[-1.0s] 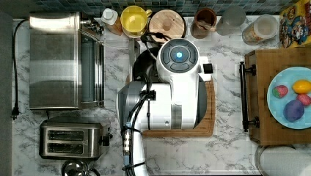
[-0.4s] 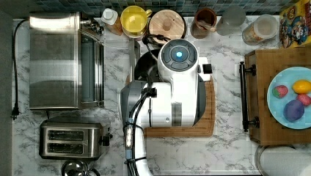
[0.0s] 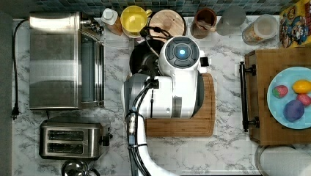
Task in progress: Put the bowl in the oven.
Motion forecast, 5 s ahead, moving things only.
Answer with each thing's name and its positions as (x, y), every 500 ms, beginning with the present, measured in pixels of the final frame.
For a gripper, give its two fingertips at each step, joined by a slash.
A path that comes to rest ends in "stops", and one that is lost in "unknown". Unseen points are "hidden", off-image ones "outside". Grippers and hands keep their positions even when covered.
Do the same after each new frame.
black bowl: (149, 60) (139, 64) (130, 60) (112, 61) (93, 62) (85, 60) (83, 59) hidden hidden hidden hidden
gripper: (168, 76)/(164, 73) (161, 74)/(156, 72) (149, 69)/(145, 67) (129, 72)/(125, 71) (114, 66)/(110, 65) (105, 63)/(101, 62) (103, 63)/(99, 62) (97, 66)/(94, 66) (97, 64)/(91, 62) (99, 66)/(87, 61) (102, 62)/(90, 56)

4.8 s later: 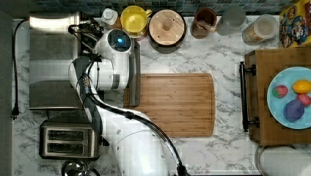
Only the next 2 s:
gripper: (99, 64)/(88, 59) (109, 58)/(96, 52) (116, 54)/(102, 49) stops

